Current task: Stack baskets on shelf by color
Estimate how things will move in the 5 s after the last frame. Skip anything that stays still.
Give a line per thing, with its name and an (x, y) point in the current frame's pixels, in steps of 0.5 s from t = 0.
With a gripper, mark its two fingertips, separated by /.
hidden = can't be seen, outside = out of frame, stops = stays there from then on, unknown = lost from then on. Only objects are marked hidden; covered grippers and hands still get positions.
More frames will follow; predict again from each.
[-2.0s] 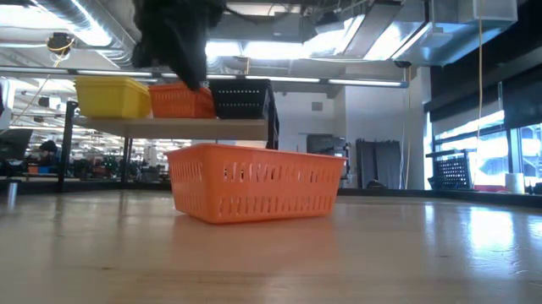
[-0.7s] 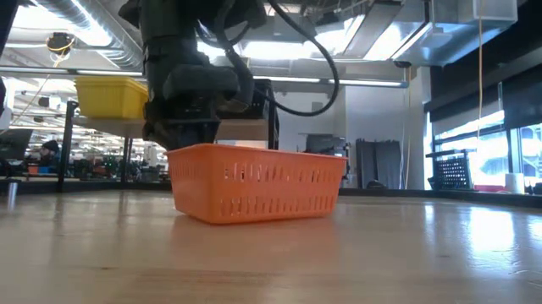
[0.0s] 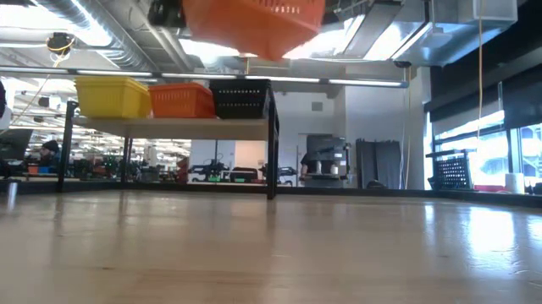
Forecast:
orange slotted plastic basket: (252, 13) (205, 32) (197, 59) (196, 74) (188, 80) (184, 85) (183, 85) (183, 87) (183, 90) (183, 94) (183, 96)
left gripper: (194, 8)/(201, 8) (170, 24)/(176, 24) (168, 54)/(173, 54) (172, 69)/(178, 69) (169, 70)/(175, 70) (168, 68)/(176, 69) (172, 63)/(178, 63) (173, 63)/(179, 63) outside outside outside

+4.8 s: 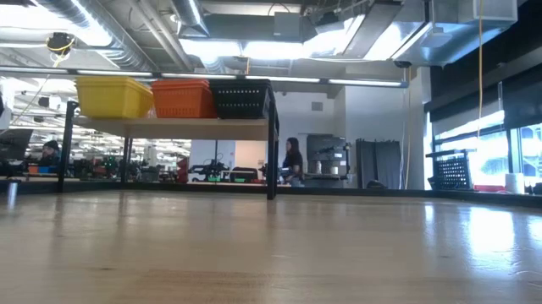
left gripper: outside outside outside outside outside (102, 3)/(104, 0) (97, 14)/(98, 8) (91, 19)/(93, 13) stops

